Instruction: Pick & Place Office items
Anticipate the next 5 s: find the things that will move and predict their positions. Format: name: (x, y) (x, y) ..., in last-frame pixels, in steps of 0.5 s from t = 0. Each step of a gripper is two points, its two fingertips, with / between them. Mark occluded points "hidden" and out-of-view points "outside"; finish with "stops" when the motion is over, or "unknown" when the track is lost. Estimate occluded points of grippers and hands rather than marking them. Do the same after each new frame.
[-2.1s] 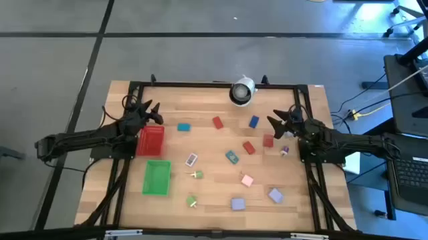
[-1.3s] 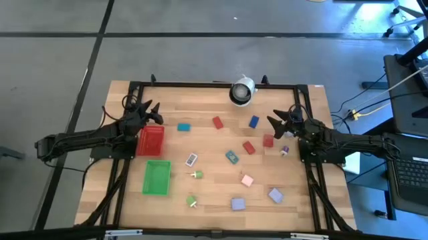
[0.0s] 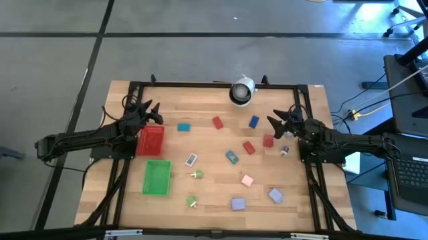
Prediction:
robot's left gripper: (153, 101)/(160, 103) (153, 101)/(160, 103) (153, 101)/(160, 103) (153, 101)/(160, 103) (152, 100)/(159, 103) (152, 100)/(159, 103) (156, 100)/(161, 100) (160, 100)/(163, 100) (160, 98)/(164, 99) (173, 96)/(177, 100) (195, 113)/(197, 120)
robot's right gripper: (267, 117)/(273, 111) (267, 117)/(273, 111) (267, 117)/(273, 111) (267, 117)/(273, 111) (269, 114)/(275, 110) (272, 109)/(277, 108) (272, 109)/(277, 108) (272, 109)/(277, 108) (273, 108)/(279, 107) stops

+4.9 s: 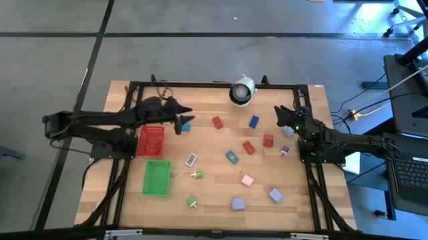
teal eraser: (184, 127) (184, 127) (184, 127) hidden hidden (207, 93) (211, 99) (193, 113) hidden hidden hidden
robot's left gripper: (193, 111)/(195, 117) (188, 118)/(189, 126) (186, 124)/(185, 132) (185, 127)/(185, 131) (201, 127)/(202, 129) (211, 90)/(212, 93) (215, 97)/(215, 99) (197, 112)/(198, 113) (162, 130)/(164, 131) (149, 137)/(151, 138) (149, 137)/(152, 139)

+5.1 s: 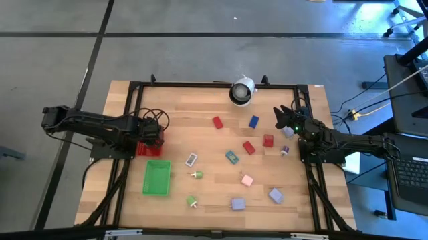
robot's left gripper: (149, 137)/(153, 139) (158, 128)/(163, 132) (191, 110)/(195, 117) (215, 106)/(218, 116) (221, 114)/(222, 123) (218, 115)/(221, 123) (220, 118)/(223, 125) (210, 120)/(217, 123) (210, 123)/(218, 125) (215, 126)/(223, 128) (218, 123)/(224, 130)
robot's right gripper: (274, 107)/(281, 105) (274, 107)/(281, 105) (275, 106)/(280, 106) (275, 106)/(280, 106) (270, 112)/(275, 110) stops

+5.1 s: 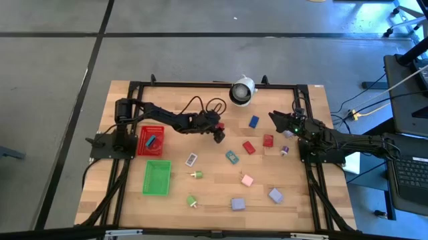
teal eraser: (150, 141) (150, 141) (150, 141) (150, 141) (150, 141) (150, 141) (150, 141) (150, 141) (150, 141) (150, 141) (143, 147)
red eraser: (219, 127) (219, 127) (220, 128) (221, 129) (220, 129) (221, 129) (221, 124) (221, 119) (221, 113) (176, 123) (154, 138)
robot's left gripper: (218, 123)/(224, 129) (218, 124)/(223, 131) (221, 125)/(223, 130) (221, 127)/(225, 133) (219, 124)/(223, 132) (216, 128)/(219, 134) (233, 116)/(236, 120) (240, 96)/(243, 103) (229, 110)/(232, 114) (169, 124)/(173, 129) (146, 136)/(150, 141)

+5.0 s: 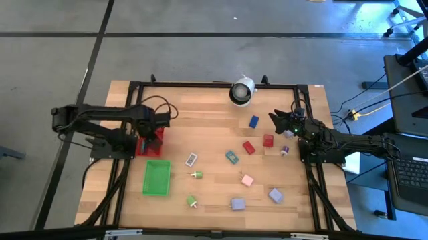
robot's left gripper: (146, 136)/(150, 141) (145, 137)/(150, 143) (154, 130)/(158, 136) (185, 112)/(190, 118) (201, 97)/(205, 102) (198, 91)/(203, 95) (197, 93)/(202, 98) (194, 96)/(199, 101) (192, 97)/(197, 101) (189, 92)/(195, 96) (195, 94)/(200, 97)
robot's right gripper: (269, 113)/(274, 110) (269, 113)/(274, 110) (270, 112)/(275, 109) (272, 109)/(278, 107) (273, 108)/(279, 106) (267, 124)/(276, 123) (262, 135)/(274, 135) (259, 142)/(272, 141) (263, 142)/(272, 141) (258, 138)/(266, 136) (239, 120)/(246, 115)

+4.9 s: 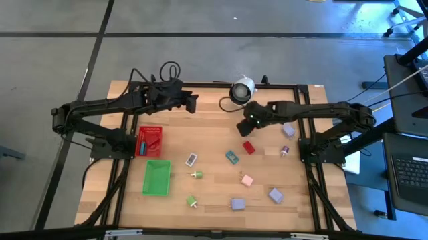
red square block: hidden (238, 86) (230, 88) (223, 96) (221, 97) (221, 98) (220, 99) (216, 117) (189, 147) (159, 169) (154, 178)
robot's left gripper: (192, 93)/(198, 96) (198, 91)/(204, 94) (208, 86)/(213, 91) (216, 90)/(222, 95) (220, 98)/(224, 102) (220, 100)/(222, 102) (220, 100)/(222, 102) (216, 107)/(219, 109) (187, 146)/(190, 148) (151, 168)/(155, 170) (153, 177)/(157, 180)
robot's right gripper: (243, 125)/(250, 121) (235, 91)/(241, 83) (227, 94)/(232, 83) (222, 100)/(225, 89) (218, 102)/(221, 92) (217, 105)/(220, 94) (217, 115)/(222, 98) (237, 114)/(242, 98) (250, 111)/(257, 95) (250, 106)/(259, 90) (250, 106)/(259, 90)

